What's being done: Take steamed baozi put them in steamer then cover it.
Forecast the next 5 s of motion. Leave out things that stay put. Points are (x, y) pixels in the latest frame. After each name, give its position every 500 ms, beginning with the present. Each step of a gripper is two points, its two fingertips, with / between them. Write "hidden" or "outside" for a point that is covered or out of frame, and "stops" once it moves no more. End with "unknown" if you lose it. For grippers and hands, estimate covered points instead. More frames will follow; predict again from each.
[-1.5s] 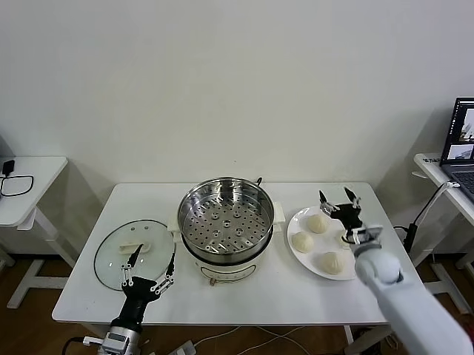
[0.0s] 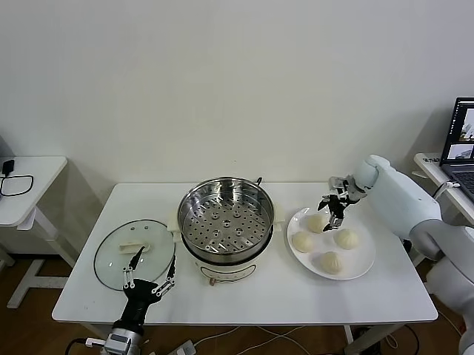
white baozi: (317, 223) (317, 223) (316, 220) (307, 206) (265, 183) (237, 192) (230, 198) (227, 202) stops
robot's right gripper: (322, 210)/(327, 231) (318, 212)/(323, 233) (318, 213)/(322, 230) (298, 183)/(308, 200) (248, 175)/(267, 186) (224, 194)/(244, 199) (216, 203)/(238, 208) (216, 197)/(242, 204) (267, 176)/(287, 195) (307, 208)/(319, 230) (307, 225)/(315, 247)

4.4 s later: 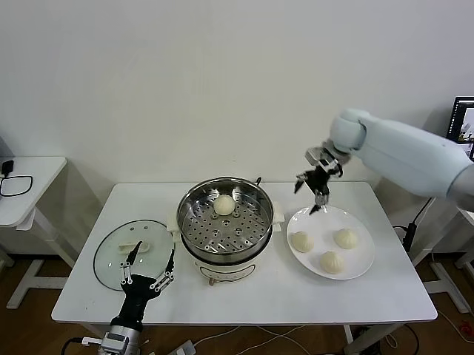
white baozi: (302, 242) (302, 242) (302, 241) (303, 240) (298, 223) (280, 195) (232, 206) (209, 220) (204, 226) stops
robot's right gripper: (304, 201)/(317, 223) (308, 223)/(317, 245) (301, 229)/(309, 251) (301, 233)/(307, 251) (303, 212)/(311, 229) (268, 183)/(279, 201) (223, 201)/(233, 219) (205, 215)/(213, 233) (200, 216)/(210, 239) (220, 198)/(232, 222) (302, 193)/(315, 217)

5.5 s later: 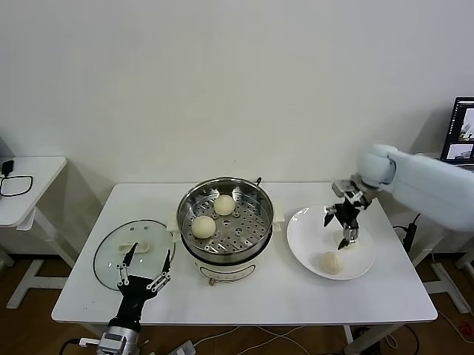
white baozi: (331, 263) (331, 263) (331, 262) (326, 252) (302, 216) (258, 217) (238, 224) (233, 236) stops
robot's right gripper: (329, 230)/(343, 253) (329, 247)/(341, 270) (328, 253)/(340, 274) (327, 246)/(337, 263) (285, 194)/(301, 209) (234, 208)/(257, 214) (227, 235)/(250, 235) (221, 242)/(248, 239) (219, 233)/(248, 230) (268, 187)/(296, 199) (341, 189)/(356, 212)

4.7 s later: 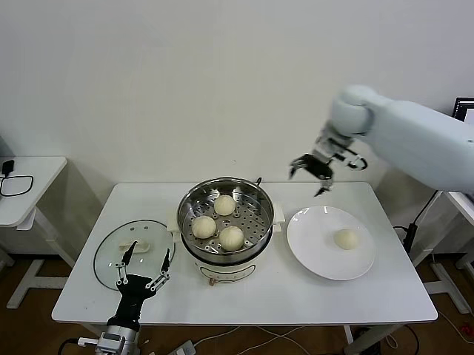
white baozi: (346, 239) (346, 239) (346, 239) (346, 239) (341, 232) (322, 205) (294, 198) (259, 206) (252, 213) (252, 217) (252, 217)
robot's right gripper: (303, 178)/(325, 198) (350, 202)/(362, 225) (349, 222)/(357, 244) (346, 227)/(353, 249) (346, 228)/(352, 245) (329, 198)/(337, 216) (281, 183)/(291, 201) (253, 198)/(264, 216) (248, 206)/(258, 222) (248, 204)/(260, 226) (239, 199)/(252, 222)

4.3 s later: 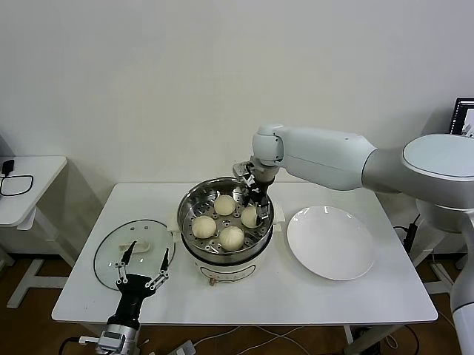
robot's left gripper: (134, 241)/(168, 248) (133, 241)/(167, 248) (130, 236)/(164, 243) (123, 226)/(156, 236) (118, 224)/(145, 237) (117, 236)/(133, 251) (121, 238)/(131, 253) (125, 233)/(133, 248) (127, 227)/(134, 242) (130, 223)/(137, 238) (132, 228)/(136, 238)
robot's right gripper: (249, 205)/(261, 225) (245, 202)/(258, 224) (228, 177)/(235, 205) (260, 116)/(240, 142) (332, 141)/(302, 149) (358, 189)/(328, 188) (354, 210)/(325, 207) (354, 216)/(325, 214) (354, 221)/(326, 218) stops

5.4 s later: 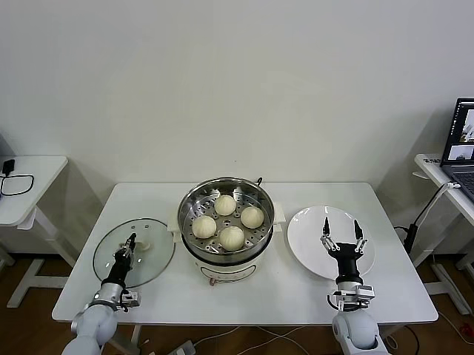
glass lid with white handle: (134, 253) (113, 236) (154, 210) (191, 199) (223, 211) (224, 212) (226, 213) stops
robot's left gripper: (134, 232)/(136, 234) (113, 216)/(114, 218) (114, 167)/(116, 170) (194, 171)/(196, 174) (220, 181)/(221, 184) (227, 184)/(227, 187) (231, 185)/(231, 188) (229, 185)/(229, 188) (230, 187)/(230, 190) (228, 185)/(229, 196) (218, 185)/(223, 208)

